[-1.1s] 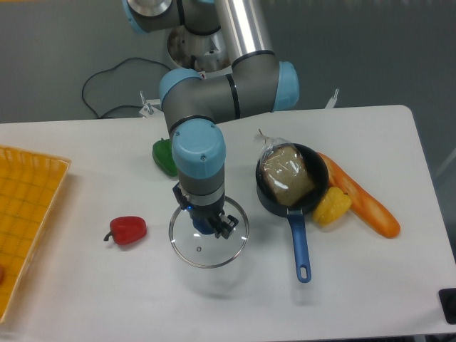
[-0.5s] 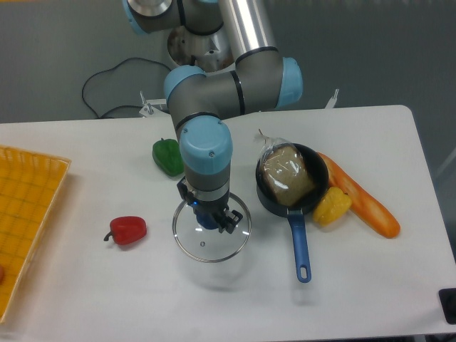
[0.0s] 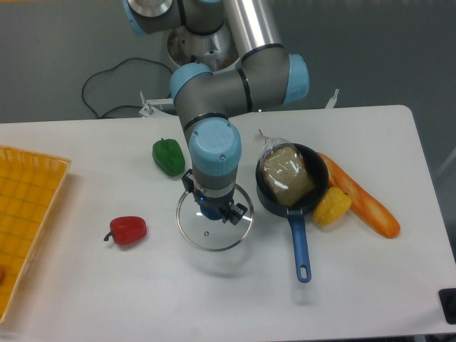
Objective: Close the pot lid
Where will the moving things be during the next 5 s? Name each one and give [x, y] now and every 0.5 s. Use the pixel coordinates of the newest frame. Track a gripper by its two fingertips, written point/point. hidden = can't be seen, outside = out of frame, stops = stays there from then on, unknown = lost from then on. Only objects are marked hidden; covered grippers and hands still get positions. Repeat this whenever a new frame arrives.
glass lid with blue knob: [214, 216] [219, 200] [230, 190] [246, 181] [256, 176] [266, 171] [273, 166] [277, 164] [282, 165] stops
gripper: [223, 218]/[203, 204] [229, 201]/[209, 187] [240, 191]/[219, 177] [259, 181]/[237, 169] [271, 180]/[250, 168] [278, 175]/[258, 163] [287, 169]/[267, 156] [289, 168]/[270, 155] [296, 169]/[277, 156] [298, 172]/[279, 158] [307, 176]/[276, 155]

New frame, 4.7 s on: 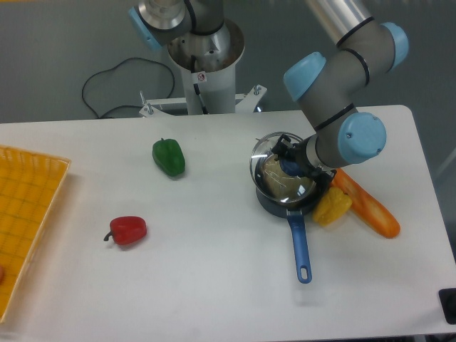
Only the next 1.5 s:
gripper: [300, 173]/[278, 158] [309, 177]/[279, 156] [309, 180]/[276, 157] [309, 188]/[274, 161]

